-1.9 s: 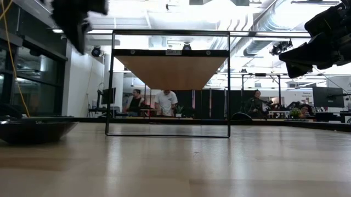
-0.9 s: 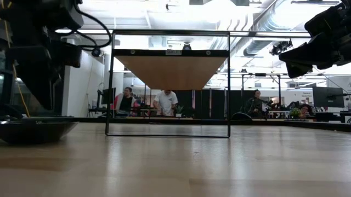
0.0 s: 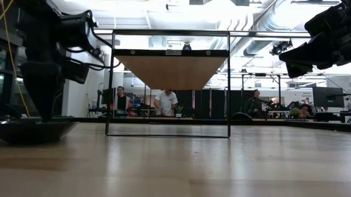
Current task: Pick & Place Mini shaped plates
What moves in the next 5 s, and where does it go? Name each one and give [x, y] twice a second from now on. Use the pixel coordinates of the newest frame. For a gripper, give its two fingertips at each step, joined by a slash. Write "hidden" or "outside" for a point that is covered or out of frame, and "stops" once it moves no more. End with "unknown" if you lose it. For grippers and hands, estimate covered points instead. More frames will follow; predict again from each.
small black shaped plate: hidden hidden hidden hidden [61, 103] [82, 78] [116, 39] [153, 27] [165, 29] [170, 33] [176, 37]
robot's left gripper: [50, 119]/[49, 119] [49, 126]/[47, 125] [50, 126]/[48, 126] [48, 126]/[47, 126] [53, 116]/[53, 116] [76, 73]/[76, 73] [109, 42]/[109, 42] [147, 30]/[147, 30] [158, 36]/[158, 36] [162, 26]/[162, 26] [173, 35]/[173, 35]

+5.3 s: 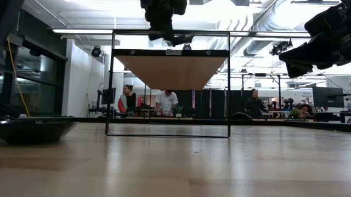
small black shaped plate: [179, 40] [175, 46] [175, 51] hidden hidden hidden hidden hidden hidden hidden hidden
robot's left gripper: [171, 41]/[171, 41] [166, 46]/[166, 46] [168, 51]/[168, 50] [168, 52]/[168, 50] [168, 53]/[168, 51] [167, 55]/[168, 53] [168, 53]/[169, 51] [168, 46]/[169, 44] [162, 33]/[162, 32] [166, 38]/[166, 38] [166, 40]/[166, 40]

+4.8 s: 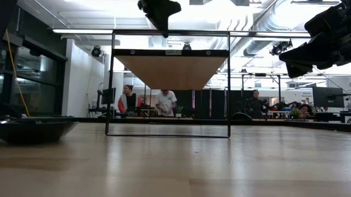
robot's left gripper: [165, 35]/[165, 35] [171, 46]/[171, 46] [174, 55]/[174, 55] [176, 58]/[176, 58] [179, 57]/[179, 57] [179, 55]/[179, 55] [179, 53]/[179, 53] [180, 52]/[180, 52] [179, 52]/[179, 52] [176, 38]/[175, 37] [176, 44]/[172, 40]

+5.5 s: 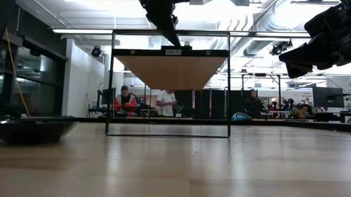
small black shaped plate: [177, 49] [177, 49] [177, 49] [177, 49] [175, 49] [172, 48] stops
robot's left gripper: [177, 45]/[175, 42] [177, 50]/[176, 45] [178, 54]/[176, 50] [178, 53]/[177, 49] [177, 52]/[177, 51] [178, 43]/[178, 43] [177, 38]/[177, 38] [177, 40]/[177, 39] [176, 43]/[175, 41] [133, 26]/[131, 23] [78, 29]/[73, 23]

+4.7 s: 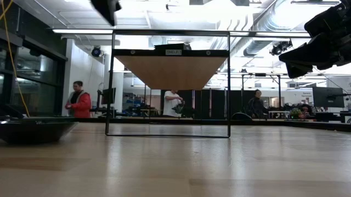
robot's left gripper: [116, 25]/[114, 21] [43, 37]/[36, 30] outside outside outside outside outside outside outside outside outside

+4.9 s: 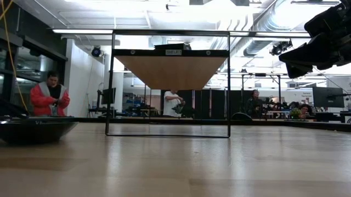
black angular plate: hidden hidden hidden hidden hidden hidden hidden [48, 28] [137, 9] [164, 9] [170, 14]

